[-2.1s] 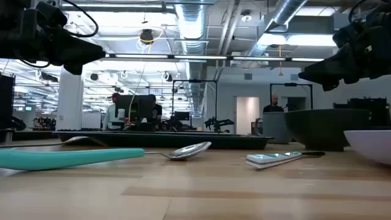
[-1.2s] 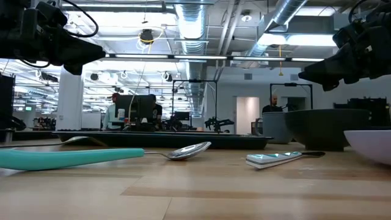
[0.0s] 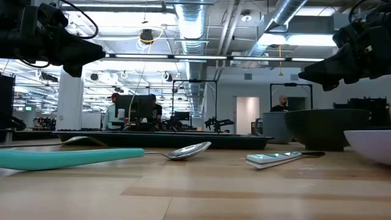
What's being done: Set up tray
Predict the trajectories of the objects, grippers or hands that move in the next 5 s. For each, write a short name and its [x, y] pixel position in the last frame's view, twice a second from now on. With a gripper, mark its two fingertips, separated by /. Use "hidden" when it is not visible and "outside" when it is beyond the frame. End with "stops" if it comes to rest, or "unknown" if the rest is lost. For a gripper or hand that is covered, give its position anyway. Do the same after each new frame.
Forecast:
gray mug: [277, 128] [277, 128] [277, 128] [277, 128] [277, 128] [277, 128] [277, 128] [277, 128] [279, 126] [269, 114] [235, 90]
robot's left gripper: [104, 54]/[102, 50] [106, 58]/[106, 51] [106, 62]/[107, 55] [105, 64]/[106, 57] [104, 65]/[105, 58] [105, 54]/[106, 47] [105, 55]/[107, 48] [107, 55]/[108, 48] [106, 59]/[107, 52] stops
robot's right gripper: [304, 72]/[299, 77] [304, 72]/[299, 77] [304, 72]/[299, 76] [299, 35]/[296, 48] [296, 32]/[294, 44] [274, 46]/[279, 53] [263, 86]/[270, 86] [265, 111]/[271, 109] [270, 122]/[276, 119] [262, 110]/[262, 110] [222, 81]/[223, 81]

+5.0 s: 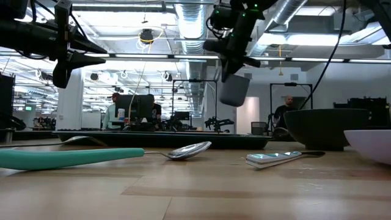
gray mug: [235, 90] [219, 99] [222, 119] [223, 122] [224, 124] stops
robot's left gripper: [106, 60]/[107, 53] [106, 61]/[107, 53] [105, 64]/[106, 56] [104, 65]/[104, 58] [104, 65]/[104, 57] [104, 65]/[104, 58] [104, 65]/[104, 58] [104, 65]/[104, 58] [97, 67]/[96, 59] [133, 64]/[134, 58] [137, 70]/[138, 63]
robot's right gripper: [222, 81]/[223, 81] [209, 89]/[209, 89] [210, 111]/[210, 111] [214, 111]/[215, 111] [216, 118]/[217, 118] [212, 120]/[213, 120] [211, 118]/[215, 118] [204, 85]/[210, 86] [219, 1]/[225, 6] [340, 0]/[348, 8] outside

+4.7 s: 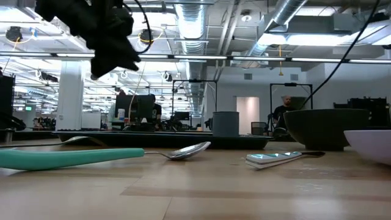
lavender plate: [390, 147] [390, 147] [390, 147] [390, 147] [389, 147] [387, 147] [384, 144] [380, 135] [357, 115] [306, 78] [254, 59]
robot's left gripper: [139, 68]/[140, 61] [121, 73]/[119, 66] [133, 32]/[129, 23] [146, 7]/outside [146, 8]/outside [142, 13]/[139, 1] [142, 14]/[139, 2] [142, 14]/[139, 2] [142, 14]/[139, 2] [142, 14]/[139, 2] [141, 23]/[139, 13]
robot's right gripper: outside outside outside outside outside outside outside outside outside outside [297, 40]/[297, 40]

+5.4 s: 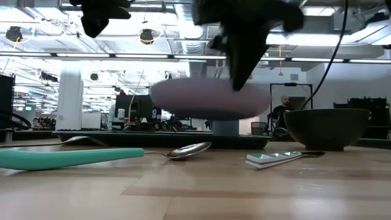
lavender plate: [210, 99] [211, 114] [215, 120] [217, 127] [216, 133] stops
dark green bowl: [327, 129] [327, 129] [327, 129] [327, 129] [327, 129] [327, 129] [327, 129] [327, 129] [326, 129] [290, 94] [254, 73]
black tray: [162, 140] [162, 140] [167, 140] stops
robot's left gripper: [131, 14]/[130, 6] [124, 17]/[124, 9] [125, 18]/[125, 10] [125, 18]/[125, 10] [125, 18]/[125, 10] [122, 22]/[122, 14] [122, 52]/[121, 47] [122, 56]/[121, 51] stops
robot's right gripper: [238, 90]/[238, 90] [225, 104]/[225, 104] [221, 112]/[221, 112] [223, 118]/[223, 118] [221, 99]/[222, 100] [289, 56]/[291, 59] [331, 81]/[336, 84] [327, 95]/[330, 97] [339, 118]/[339, 118] [324, 103]/[324, 103] [249, 53]/[249, 53]

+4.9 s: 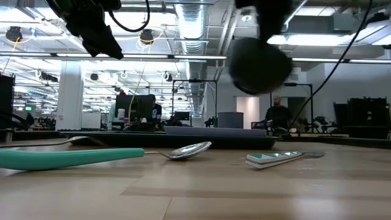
dark green bowl: [260, 66] [228, 100] [223, 114] [222, 117] [220, 120] stops
robot's left gripper: [123, 56]/[122, 51] [125, 58]/[124, 54] [126, 59]/[125, 55] [126, 59]/[125, 55] [116, 66]/[115, 62] [46, 65]/[39, 56] outside outside outside outside outside
robot's right gripper: [260, 51]/[260, 51] [228, 87]/[228, 87] [226, 105]/[226, 105] [226, 105]/[226, 105] [206, 53]/[207, 56] outside [265, 19]/[263, 26] [258, 7]/[257, 15] [258, 3]/[256, 12] [258, 3]/[256, 12] [260, 7]/[258, 16]

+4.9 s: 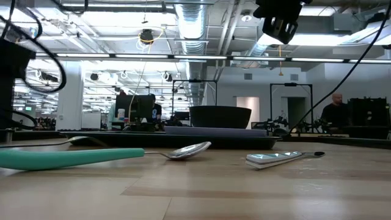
black cloth napkin: hidden [18, 116] [76, 125] [100, 121] [123, 123] [136, 123] [137, 123] [138, 128] stops
robot's left gripper: outside [47, 97]/[47, 97] [113, 100]/[113, 100] [133, 99]/[133, 99] [136, 113]/[136, 113] [144, 111]/[144, 111] [145, 111]/[145, 111] [145, 110]/[145, 111] [138, 105]/[139, 105] [99, 76]/[103, 71] [40, 94]/[48, 89]
robot's right gripper: [261, 7]/[259, 15] [253, 13]/[252, 21] [246, 19]/[246, 26] [243, 23]/[243, 30] [238, 29]/[238, 36] [237, 31]/[237, 37] [237, 31]/[238, 37] [237, 31]/[238, 37] [242, 36]/[242, 42] [262, 52]/[262, 57] [267, 50]/[266, 55]

